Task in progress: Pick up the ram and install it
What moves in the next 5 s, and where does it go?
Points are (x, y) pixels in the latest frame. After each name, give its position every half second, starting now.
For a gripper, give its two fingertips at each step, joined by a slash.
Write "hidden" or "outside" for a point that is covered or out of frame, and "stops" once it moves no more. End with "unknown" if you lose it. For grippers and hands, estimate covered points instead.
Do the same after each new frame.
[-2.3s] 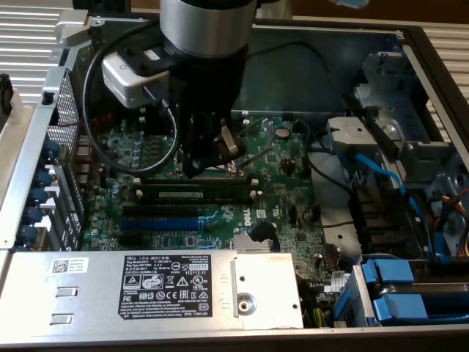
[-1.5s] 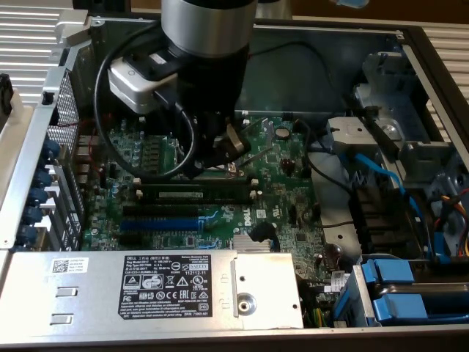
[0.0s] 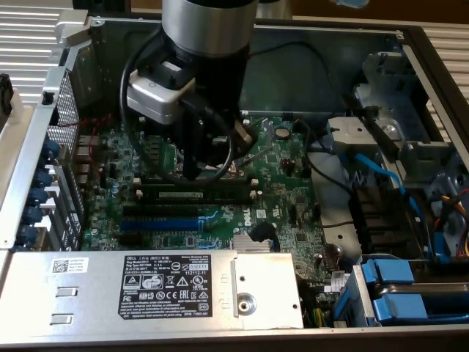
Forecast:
gripper: (193, 174)/(194, 175) (193, 175)/(194, 175) (193, 175)/(193, 176) (193, 176)/(193, 176) (193, 177)/(193, 177) (193, 177)/(193, 177) (193, 178)/(193, 178) (193, 178)/(193, 178) (193, 178)/(194, 178) (200, 178)/(201, 178) (206, 178)/(206, 178)

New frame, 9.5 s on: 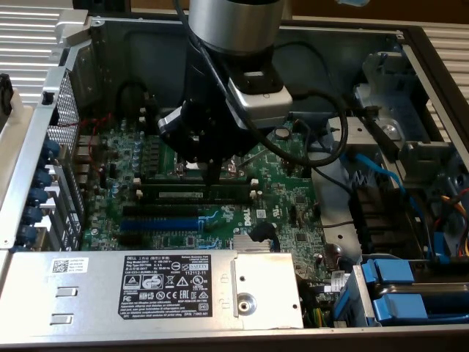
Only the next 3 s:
gripper: (211, 180)/(211, 180) (211, 180)/(211, 180) (211, 178)/(211, 178) (211, 172)/(212, 172) (212, 164)/(212, 164) (212, 153)/(213, 153) (212, 149)/(213, 149)

